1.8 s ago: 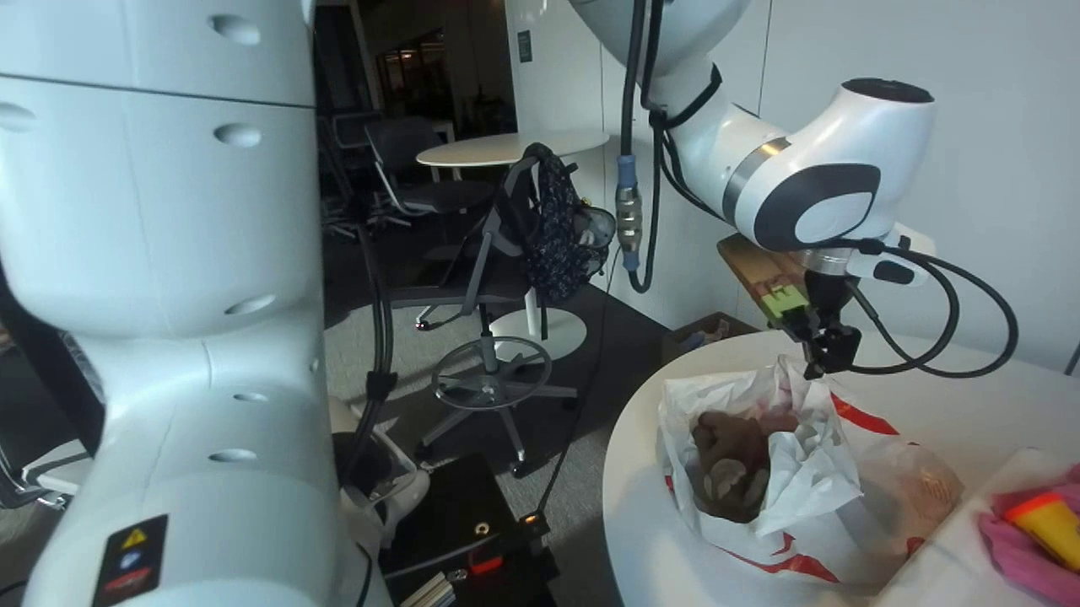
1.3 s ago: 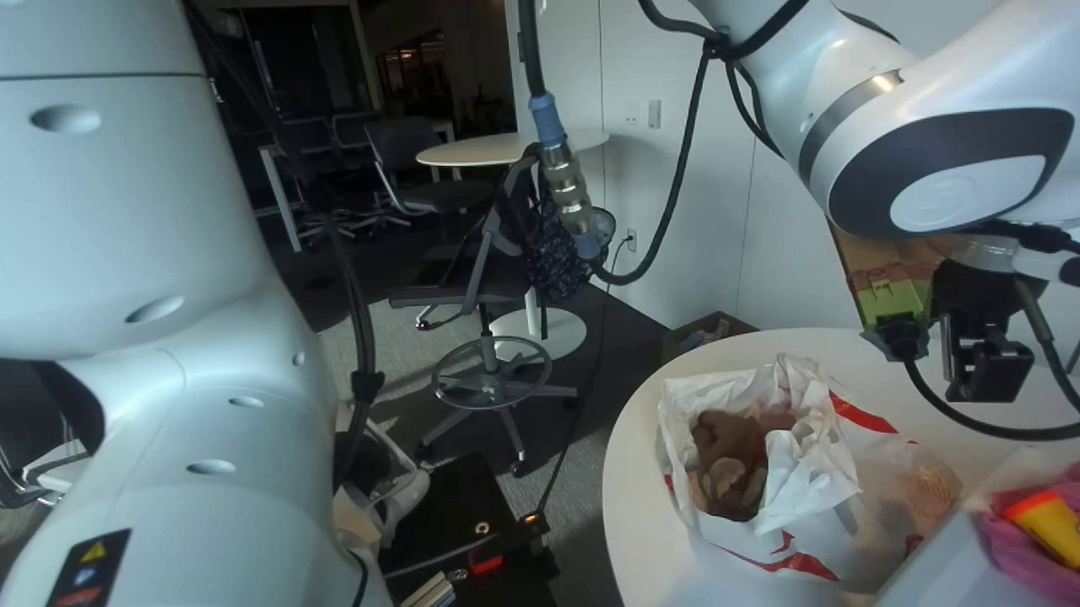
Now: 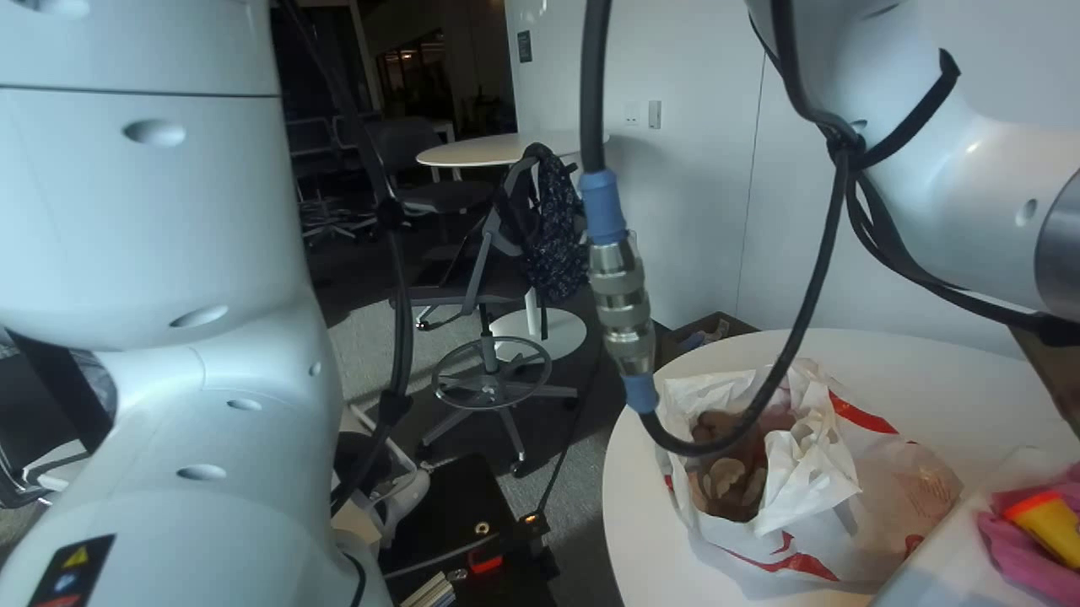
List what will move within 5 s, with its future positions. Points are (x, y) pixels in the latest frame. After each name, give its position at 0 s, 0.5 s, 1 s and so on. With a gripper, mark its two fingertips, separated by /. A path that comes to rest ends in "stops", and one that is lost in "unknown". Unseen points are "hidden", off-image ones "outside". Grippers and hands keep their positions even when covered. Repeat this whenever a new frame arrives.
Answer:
orange fruit: hidden hidden hidden hidden hidden hidden hidden hidden (737, 398) (770, 423) (808, 453)
gripper: outside outside outside outside outside outside outside (913, 392)/(883, 341) (763, 416)/(734, 375) (754, 450)/(724, 411) (902, 484)/(852, 439)

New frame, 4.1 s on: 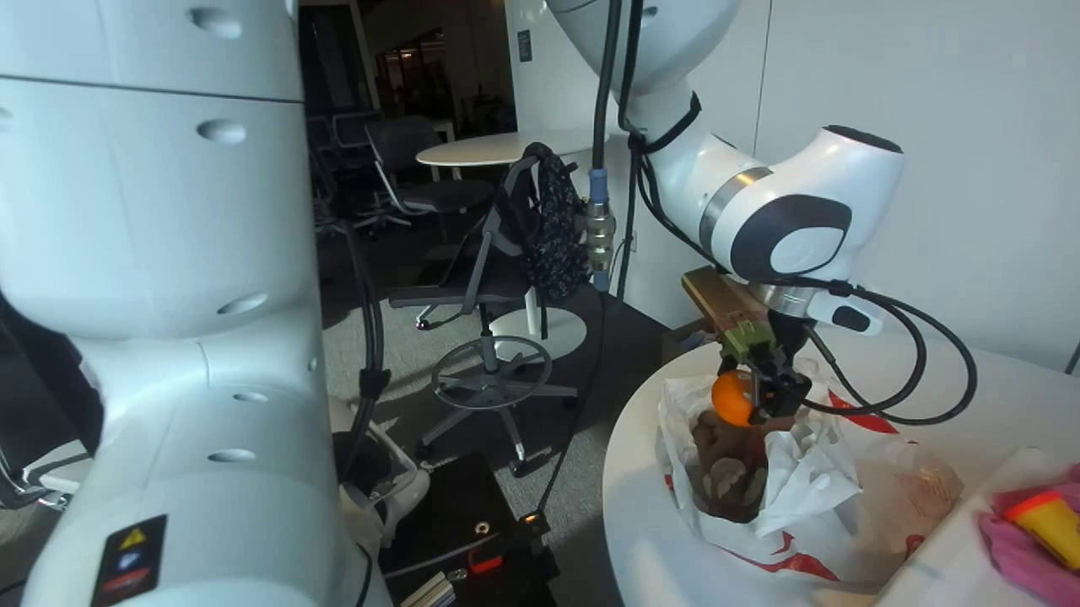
orange fruit: (737, 398) (775, 427) (813, 457) (849, 484) hidden hidden hidden hidden hidden hidden hidden
yellow tub with red lid: (1051, 528) (1054, 528) (1056, 528) (1058, 528) (1057, 528) (1056, 528) (1056, 524) (1054, 518) (1044, 469) (1034, 423) hidden
pink cloth: (1038, 540) (1039, 541) (1041, 543) (1043, 545) (1043, 545) (1043, 545) (1043, 545) (1042, 543) (1025, 516) (1010, 491) (1020, 500)
gripper: (753, 421)/(724, 380) (769, 454)/(737, 416) (918, 490)/(863, 441) (953, 493)/(901, 435) (1050, 444)/(1006, 369) outside outside outside outside (1054, 457)/(1059, 434) (1035, 419)/(1033, 395)

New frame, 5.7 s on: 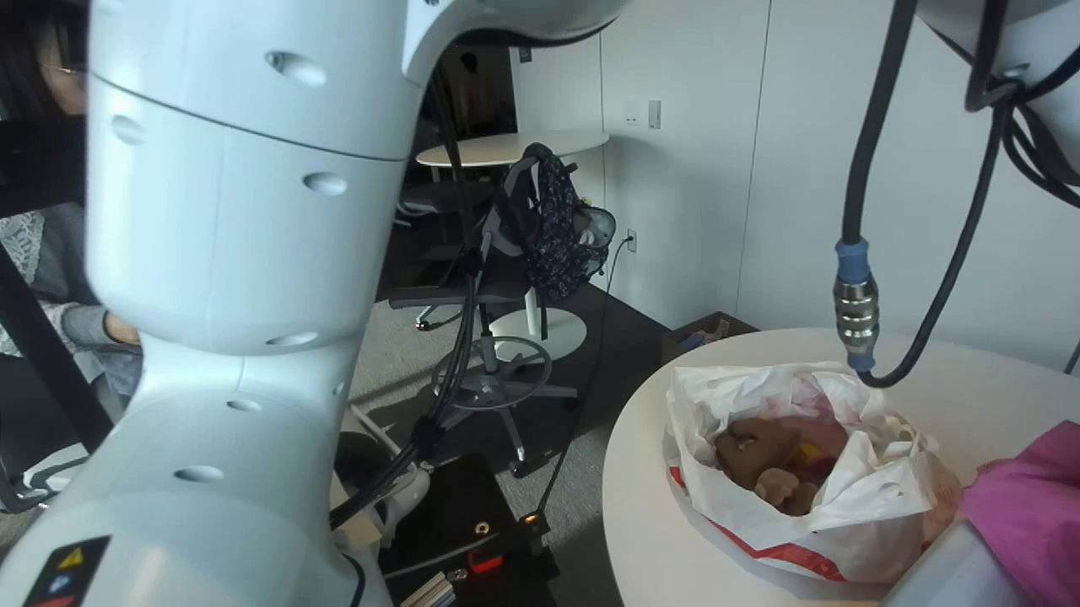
pink cloth: (1033, 513) (1033, 536) (1033, 536) (1033, 536) (1033, 536) (1033, 536) (1034, 536) (1043, 536) (1049, 536) (1041, 539) (1034, 541)
gripper: outside outside outside outside (1078, 597)/(1069, 537) (1065, 603)/(1055, 542) (1078, 605)/(1070, 542) outside outside outside outside/(1078, 575)

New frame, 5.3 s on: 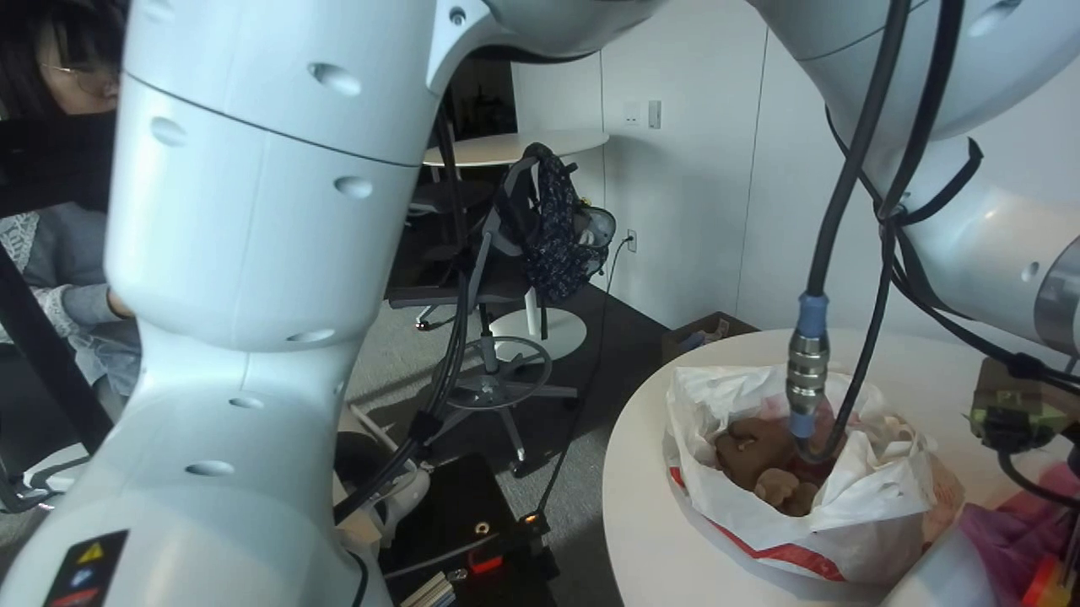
yellow tub with red lid: (1050, 594) (1055, 592) (1014, 542) (962, 480) (893, 434) (837, 443) hidden hidden hidden hidden hidden
gripper: outside/(1071, 577) outside/(1058, 572) outside/(1053, 576) (1032, 531)/(1013, 495) (889, 452)/(870, 420) (825, 465)/(812, 438) (860, 471)/(841, 424) outside/(1061, 378) outside outside outside

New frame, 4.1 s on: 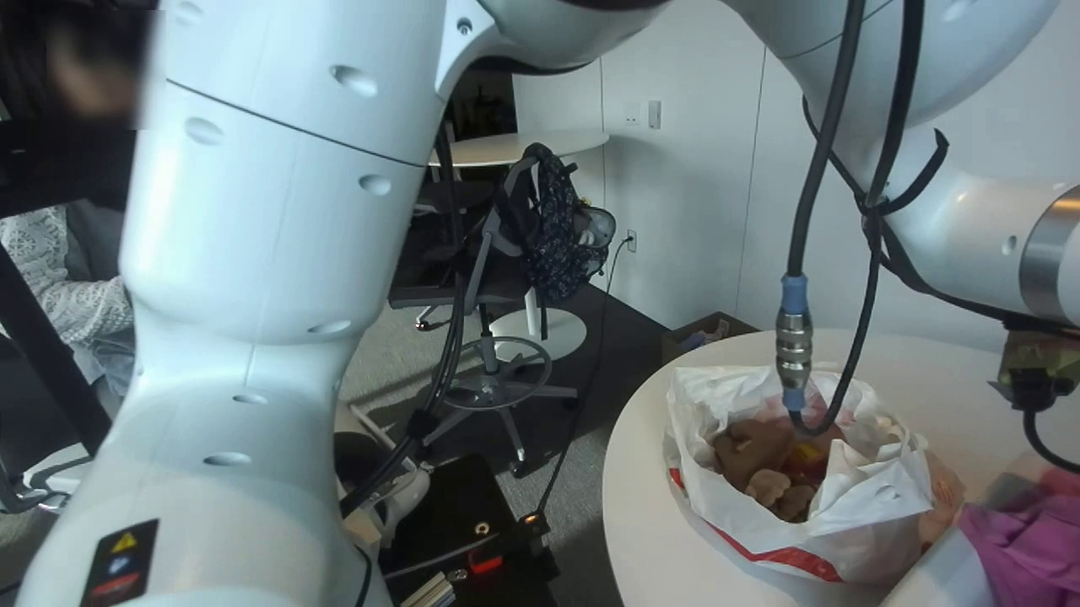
pink cloth: (1029, 540) (1029, 540) (1029, 540) (1033, 543) (1033, 544) (1034, 543) (1052, 500) (1033, 411) (931, 349) (811, 350) (768, 362)
gripper: outside outside outside outside outside outside outside outside (955, 300)/(952, 289) (797, 307)/(795, 297) (780, 334)/(779, 324)

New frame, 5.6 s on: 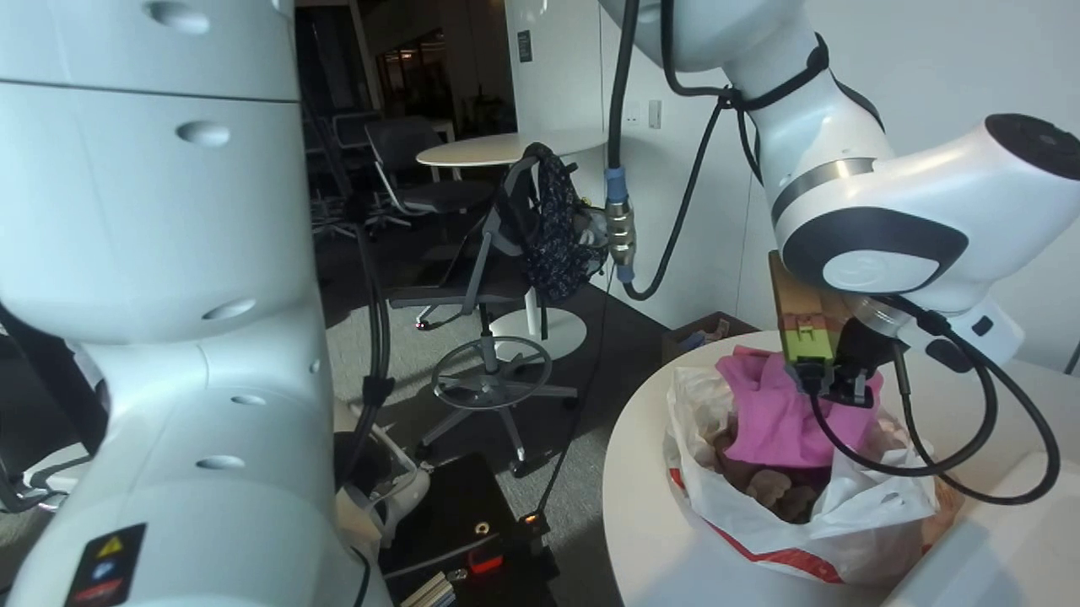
pink cloth: (790, 408) (776, 434) (766, 441) (774, 446) (786, 461) (798, 456) stops
gripper: (810, 393)/(808, 383) (793, 429)/(791, 419) (768, 419)/(765, 410) (788, 428)/(784, 419) (811, 466)/(806, 457) (831, 479)/(816, 451) (874, 432)/(845, 378) (823, 433)/(791, 375) (736, 453)/(702, 401) (690, 427)/(656, 384) (661, 411)/(625, 374)

